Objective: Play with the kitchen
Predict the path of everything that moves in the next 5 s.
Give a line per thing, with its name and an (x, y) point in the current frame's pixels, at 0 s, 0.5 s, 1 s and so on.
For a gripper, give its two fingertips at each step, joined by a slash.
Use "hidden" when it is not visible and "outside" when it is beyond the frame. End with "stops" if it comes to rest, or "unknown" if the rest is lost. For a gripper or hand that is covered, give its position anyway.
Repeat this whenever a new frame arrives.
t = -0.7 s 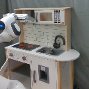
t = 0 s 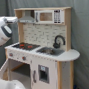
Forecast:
robot gripper: (5, 21)/(14, 21) (2, 24)/(9, 25) (0, 28)/(5, 28) (0, 32)/(3, 32) outside outside outside outside outside outside outside

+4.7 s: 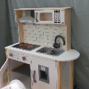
white toy oven door: (4, 77) (4, 77) (4, 77) (4, 77) (4, 77) (4, 77) (4, 77) (4, 77) (7, 77) (12, 77) (16, 77)
robot gripper: outside outside outside outside outside outside outside outside outside (12, 70)/(12, 80) (18, 68)/(18, 78)

